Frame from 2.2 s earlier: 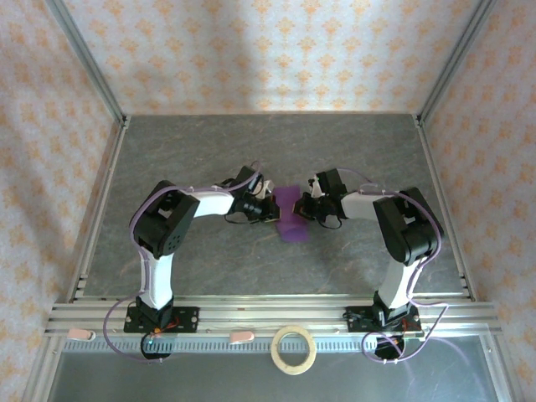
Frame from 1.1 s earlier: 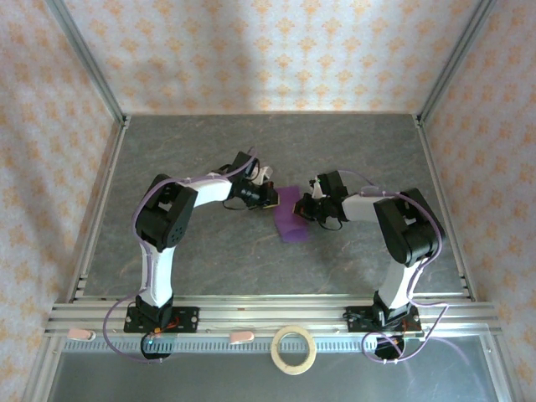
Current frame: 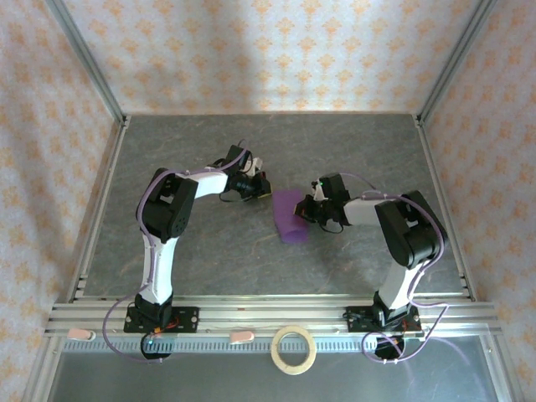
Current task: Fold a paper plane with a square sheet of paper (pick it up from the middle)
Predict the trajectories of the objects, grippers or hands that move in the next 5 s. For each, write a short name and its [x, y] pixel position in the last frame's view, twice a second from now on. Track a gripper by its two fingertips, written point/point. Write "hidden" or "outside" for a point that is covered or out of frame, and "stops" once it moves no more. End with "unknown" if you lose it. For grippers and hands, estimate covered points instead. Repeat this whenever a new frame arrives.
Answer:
robot's left gripper: [270, 192]/[270, 191] [271, 183]/[271, 183] [287, 216]/[288, 216] [279, 225]/[279, 225] [284, 219]/[284, 219] [278, 235]/[278, 235] [274, 234]/[274, 234] [281, 240]/[281, 240] [271, 246]/[272, 246] [287, 227]/[287, 227] [273, 244]/[274, 244]

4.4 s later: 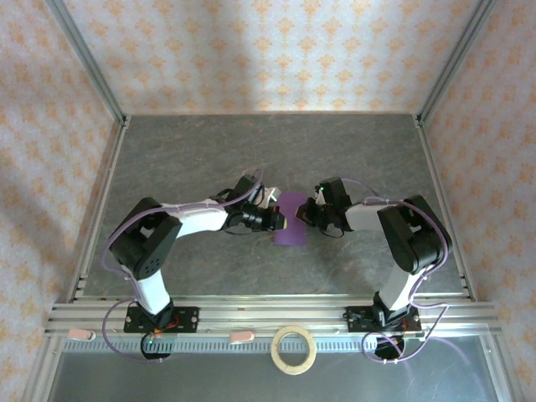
robot's left gripper: [285, 226]/[286, 226] [277, 241]/[278, 241] [267, 247]/[268, 247] [273, 208]/[274, 208] [283, 195]/[284, 194] [279, 198]/[280, 198] [279, 198]/[280, 198] [280, 198]/[280, 198] [280, 199]/[281, 198] [278, 196]/[287, 195] [277, 202]/[288, 207]
robot's right gripper: [297, 217]/[297, 217] [297, 217]/[297, 217] [297, 216]/[297, 216] [293, 209]/[298, 211] [304, 226]/[311, 231] [302, 232]/[310, 238] [299, 231]/[305, 235] [293, 218]/[298, 223] [295, 220]/[299, 222] stops

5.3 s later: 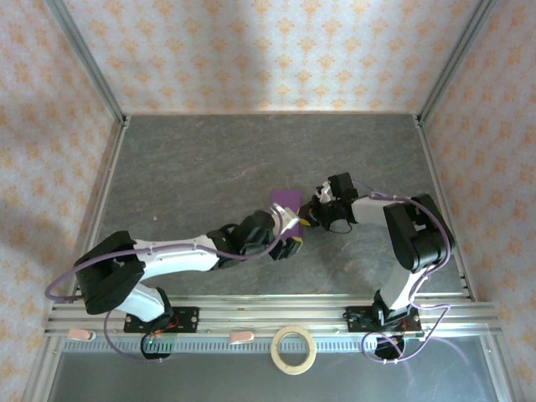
robot's left gripper: [285, 225]/[299, 239] [288, 224]/[303, 243] [285, 224]/[296, 240] [290, 230]/[291, 232] [293, 221]/[293, 222] [299, 218]/[299, 218] [304, 217]/[304, 217] [300, 216]/[300, 216] [293, 216]/[293, 216] [288, 214]/[289, 215] [286, 216]/[286, 216]
robot's right gripper: [296, 218]/[296, 218] [296, 218]/[296, 218] [296, 218]/[296, 218] [295, 217]/[297, 219] [322, 204]/[328, 209] [318, 218]/[321, 221] [307, 226]/[307, 226] stops

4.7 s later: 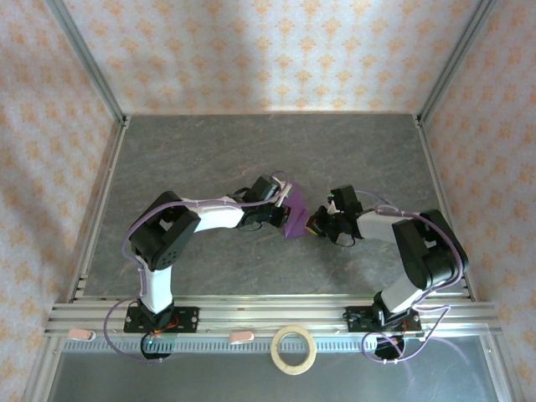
robot's right gripper: [307, 227]/[307, 227] [307, 227]/[307, 227] [307, 227]/[307, 227] [307, 227]/[307, 227] [306, 226]/[306, 226] [295, 214]/[295, 214] [291, 215]/[291, 215] [293, 220]/[293, 220] [300, 212]/[300, 212] [302, 205]/[302, 205] [307, 206]/[307, 206]

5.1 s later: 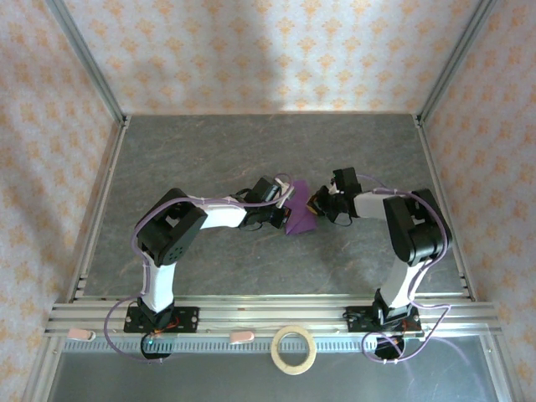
robot's left gripper: [287, 215]/[287, 216] [287, 215]/[287, 216] [287, 215]/[287, 216] [285, 205]/[290, 206] [296, 224]/[296, 224] [297, 228]/[298, 228] [295, 232]/[295, 232] [292, 237]/[292, 237] [287, 241]/[287, 241] [300, 224]/[300, 224] [291, 235]/[291, 235]
robot's right gripper: [308, 206]/[308, 206] [301, 206]/[301, 206] [300, 214]/[300, 214] [301, 216]/[301, 216] stops

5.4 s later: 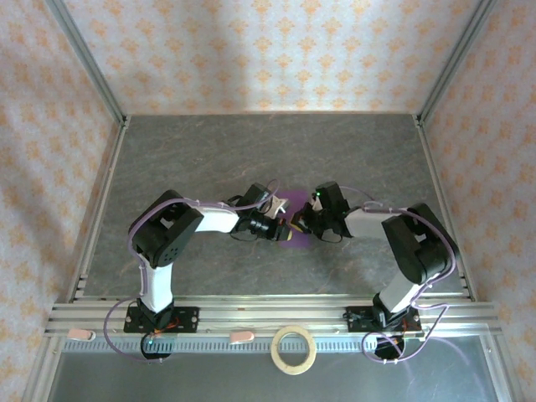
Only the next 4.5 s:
robot's left gripper: [289, 237]/[290, 238] [289, 238]/[290, 238] [289, 238]/[289, 238] [287, 239]/[288, 239] [279, 247]/[280, 247] [280, 238]/[280, 238] [286, 223]/[287, 223] [286, 227]/[286, 227] stops
robot's right gripper: [291, 223]/[291, 223] [304, 222]/[304, 222] [305, 210]/[305, 210] [296, 225]/[296, 225] [295, 224]/[295, 224] [295, 214]/[296, 216] [302, 221]/[308, 226] [303, 231]/[310, 237] [300, 237]/[307, 243] [293, 225]/[300, 232]

